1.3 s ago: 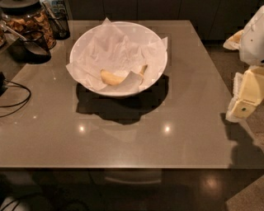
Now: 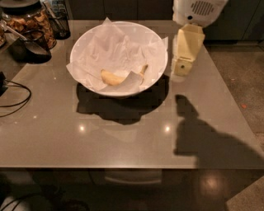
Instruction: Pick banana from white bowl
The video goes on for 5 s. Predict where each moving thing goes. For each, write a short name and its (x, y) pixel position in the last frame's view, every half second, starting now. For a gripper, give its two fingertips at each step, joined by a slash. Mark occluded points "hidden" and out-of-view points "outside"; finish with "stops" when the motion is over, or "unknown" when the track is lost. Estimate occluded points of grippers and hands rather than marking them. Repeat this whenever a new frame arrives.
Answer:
robot gripper: (177, 79)/(177, 21) (169, 78)/(169, 22) (160, 76)/(160, 25) (150, 73)/(151, 29) (144, 71)/(146, 31) (141, 68)/(143, 31) (139, 64)/(141, 31) (136, 69)/(138, 38) (134, 74)/(135, 46) (134, 79)/(134, 52) (133, 81)/(133, 56)

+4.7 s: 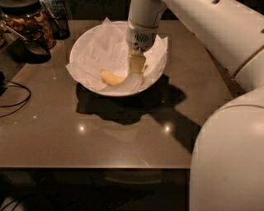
robot gripper: (134, 80)/(134, 54) (133, 82)/(132, 57) (132, 84)/(130, 61) (131, 84)/(129, 61) (130, 84)/(128, 62) (129, 84)/(127, 63) (129, 85)/(127, 66) (128, 86)/(127, 68) (128, 86)/(127, 74) (128, 84)/(128, 76) (129, 83)/(129, 74)

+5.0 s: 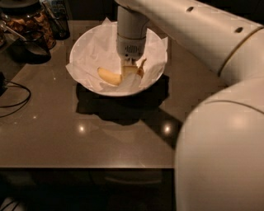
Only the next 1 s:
yellow banana: (122, 76) (126, 66) (127, 58)
robot gripper: (129, 83)/(129, 74) (133, 76)/(132, 66) (133, 71)/(133, 59)

